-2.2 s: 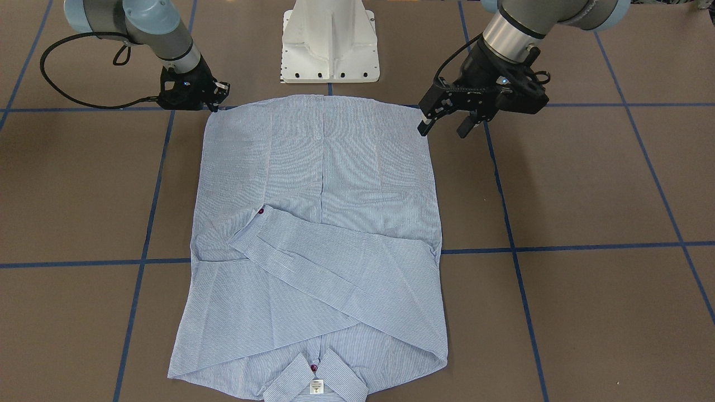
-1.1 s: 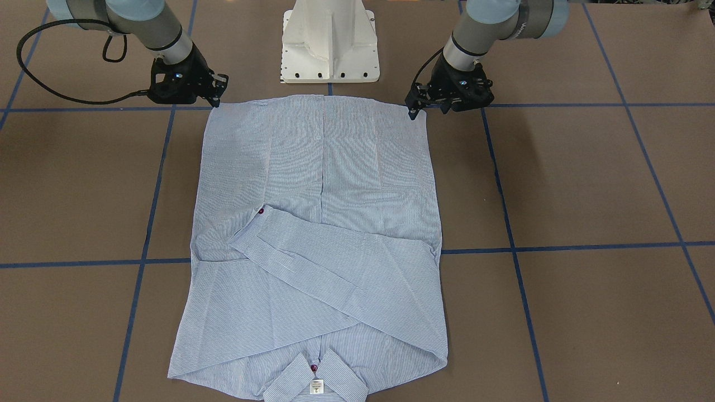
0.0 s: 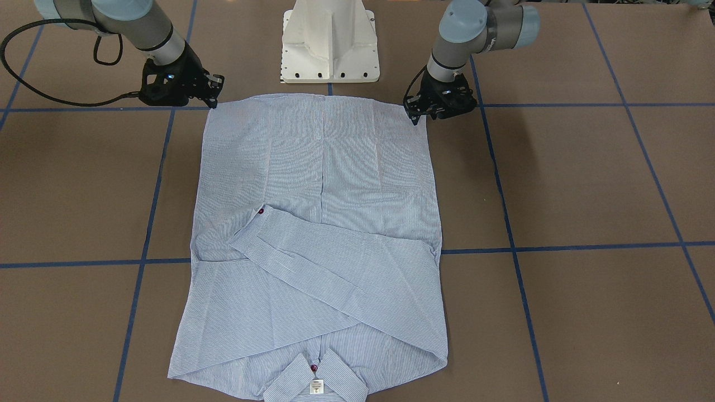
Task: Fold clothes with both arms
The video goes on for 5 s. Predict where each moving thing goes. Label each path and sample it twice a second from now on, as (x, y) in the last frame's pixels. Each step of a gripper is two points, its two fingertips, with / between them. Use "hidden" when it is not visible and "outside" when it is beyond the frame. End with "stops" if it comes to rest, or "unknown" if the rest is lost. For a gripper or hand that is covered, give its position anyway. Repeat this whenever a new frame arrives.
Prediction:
light blue striped shirt: (316, 243) (316, 243) (316, 243) (316, 243) (316, 243) (316, 242) (316, 241) (316, 240) (321, 228) (327, 216) (329, 209)
robot's left gripper: (431, 119)/(413, 124) (430, 114)/(412, 119) (428, 114)/(411, 118) (428, 115)/(412, 119) (424, 115)/(414, 118) (420, 115)/(417, 116) (420, 113)/(420, 113) (419, 98)/(418, 98) (421, 70)/(421, 70) (429, 59)/(428, 59) (431, 62)/(430, 62)
robot's right gripper: (215, 106)/(215, 106) (210, 108)/(210, 108) (210, 109)/(210, 109) (209, 109)/(209, 109) (208, 109)/(208, 109) (208, 110)/(207, 110) (206, 110)/(205, 110) (210, 95)/(210, 95) (215, 73)/(214, 73) (205, 68)/(205, 68) (199, 74)/(199, 74)

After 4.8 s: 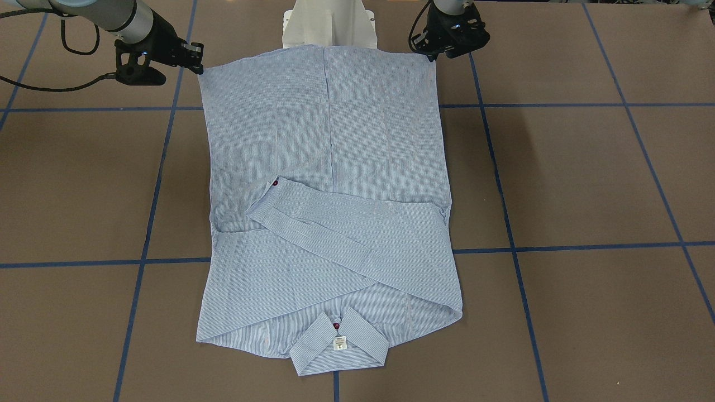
light blue striped shirt: (330, 209) (329, 208) (329, 208) (329, 209) (330, 212) (330, 217) (330, 222) (330, 236) (331, 249) (332, 260) (333, 265)
robot's left gripper: (430, 60)/(430, 60) (430, 63)/(430, 63) (430, 64)/(430, 64) (430, 67)/(430, 67) (437, 71)/(436, 72) (434, 73)/(433, 73) (441, 83)/(441, 83) (442, 109)/(442, 109) (452, 150)/(452, 150) (471, 179)/(470, 179) (473, 216)/(472, 216)
robot's right gripper: (201, 71)/(201, 71) (198, 76)/(198, 76) (196, 80)/(196, 80) (196, 81)/(196, 81) (194, 85)/(194, 85) (198, 95)/(198, 95) (197, 104)/(197, 104) (196, 127)/(196, 127) (192, 166)/(192, 166) (179, 213)/(179, 212) (190, 250)/(189, 250)

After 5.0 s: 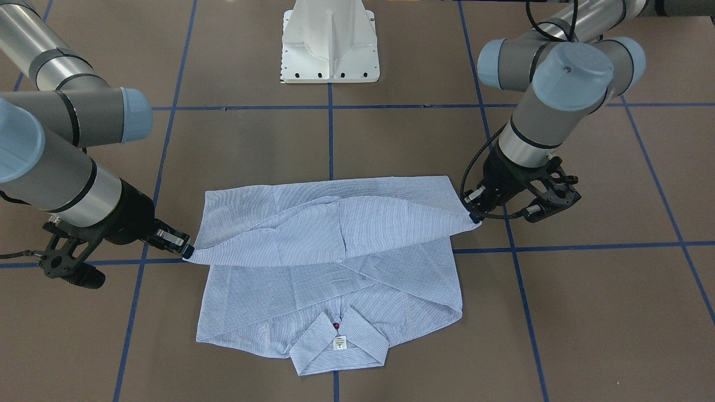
robot's left gripper: (475, 219)/(474, 219) (489, 250)/(489, 251) (483, 262)/(482, 262) (467, 257)/(467, 257) (472, 260)/(471, 261) (478, 266)/(477, 266) (477, 266)/(477, 266) (482, 266)/(473, 269) (508, 254)/(473, 267) (507, 239)/(470, 252) (506, 235)/(468, 248)
robot's right gripper: (190, 253)/(189, 253) (183, 276)/(183, 276) (184, 283)/(184, 283) (199, 276)/(199, 275) (198, 277)/(198, 277) (190, 283)/(190, 283) (191, 286)/(191, 286) (199, 290)/(185, 285) (198, 269)/(160, 262) (214, 220)/(178, 216) (231, 207)/(198, 205)

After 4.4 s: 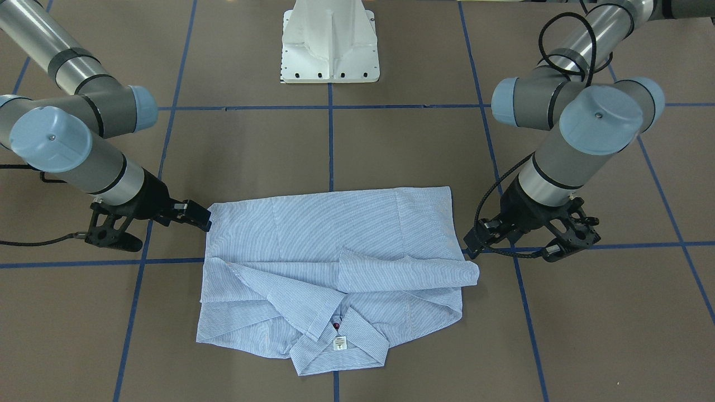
light blue striped shirt: (333, 272) (333, 272) (333, 272) (333, 272) (333, 272) (333, 271) (295, 236) (277, 207) (269, 184) (266, 173) (266, 173)
robot's left gripper: (508, 242)/(471, 255) (506, 235)/(469, 249) (506, 234)/(469, 248) (507, 234)/(469, 247) (507, 234)/(470, 248) (507, 233)/(469, 246) (507, 221)/(469, 234) (511, 215)/(473, 228) (487, 205)/(449, 216) (426, 178)/(391, 184) (406, 176)/(376, 185)
robot's right gripper: (208, 229)/(171, 224) (229, 209)/(194, 205) (229, 210)/(201, 208) (227, 217)/(201, 215) (226, 219)/(204, 217) (218, 212)/(217, 212) (197, 159)/(196, 159) (210, 86)/(209, 86) (217, 64)/(211, 64) (227, 83)/(197, 88) (226, 90)/(192, 97)

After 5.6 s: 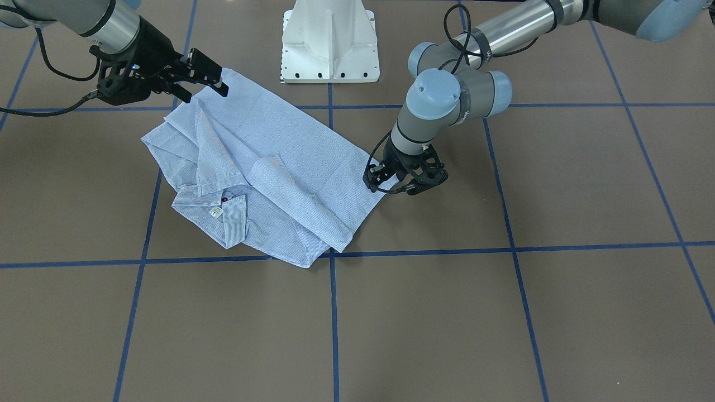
light blue striped shirt: (266, 173) (266, 173) (266, 173) (266, 173) (266, 173) (266, 173) (266, 173) (266, 173) (270, 175) (275, 177) (285, 183)
robot's left gripper: (397, 180)/(371, 190) (397, 181)/(375, 190) (388, 185)/(384, 187) (386, 183)/(385, 183) (400, 179)/(386, 186) (406, 178)/(384, 188) (406, 178)/(384, 188) (404, 177)/(384, 187) (398, 179)/(386, 185) (390, 180)/(389, 180) (413, 204)/(413, 205)
robot's right gripper: (226, 94)/(192, 100) (226, 95)/(192, 101) (225, 98)/(191, 103) (222, 101)/(188, 106) (222, 102)/(188, 106) (222, 102)/(188, 107) (221, 102)/(187, 107) (219, 102)/(185, 107) (217, 103)/(183, 108) (215, 104)/(181, 108) (209, 108)/(175, 113)

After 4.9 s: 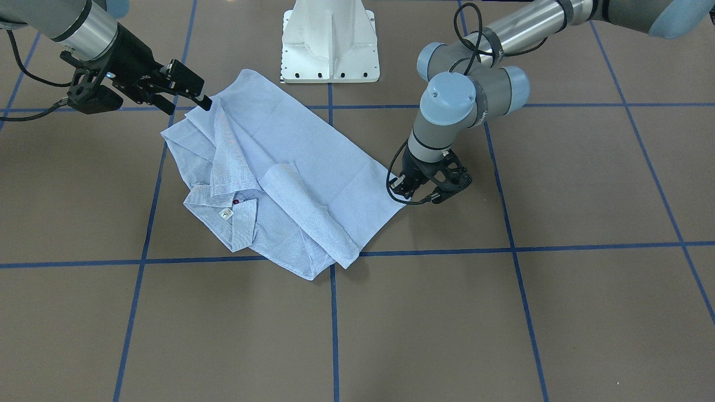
light blue striped shirt: (278, 179) (315, 203) (319, 218) (320, 232) stops
robot's left gripper: (405, 195)/(405, 196) (434, 254)/(434, 255) (406, 309)/(405, 309) (394, 330)/(393, 331) (409, 329)/(392, 338) (469, 282)/(435, 293) (515, 220)/(480, 226) (523, 207)/(488, 213) (520, 208)/(486, 214) (516, 207)/(482, 213) (514, 208)/(480, 214)
robot's right gripper: (210, 107)/(176, 112) (210, 110)/(175, 116) (209, 112)/(174, 119) (206, 114)/(171, 120) (209, 119)/(173, 126) (247, 135)/(207, 141) (296, 180)/(253, 184) (320, 217)/(278, 222) (337, 223)/(297, 228) (327, 222)/(288, 226) (312, 224)/(273, 225)

